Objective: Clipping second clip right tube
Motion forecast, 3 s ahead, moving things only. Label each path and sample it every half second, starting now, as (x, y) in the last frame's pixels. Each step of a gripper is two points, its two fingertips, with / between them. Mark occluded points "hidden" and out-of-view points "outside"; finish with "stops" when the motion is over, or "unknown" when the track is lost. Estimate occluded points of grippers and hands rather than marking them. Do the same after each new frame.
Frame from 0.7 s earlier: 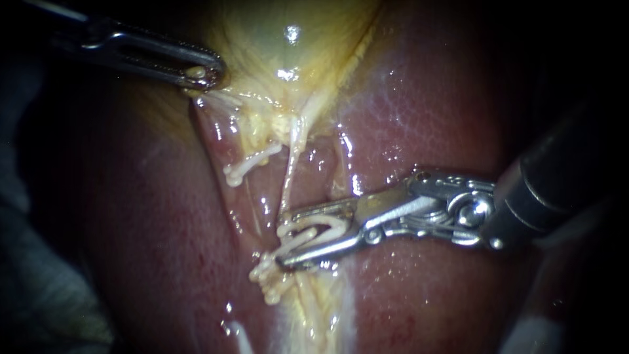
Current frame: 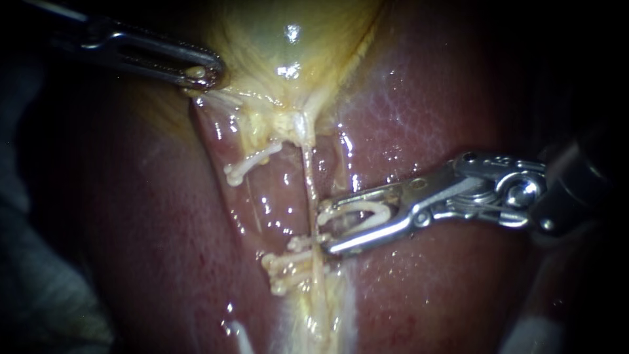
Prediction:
white surgical clip: (355, 221) (358, 212) (342, 217) (326, 222) (310, 227) stops
right gripper: (320, 206)/(325, 252) (326, 199)/(330, 240) (310, 204)/(313, 243) (293, 209)/(295, 247) (276, 214)/(277, 250) (272, 229)/(275, 248) (273, 229)/(276, 240)

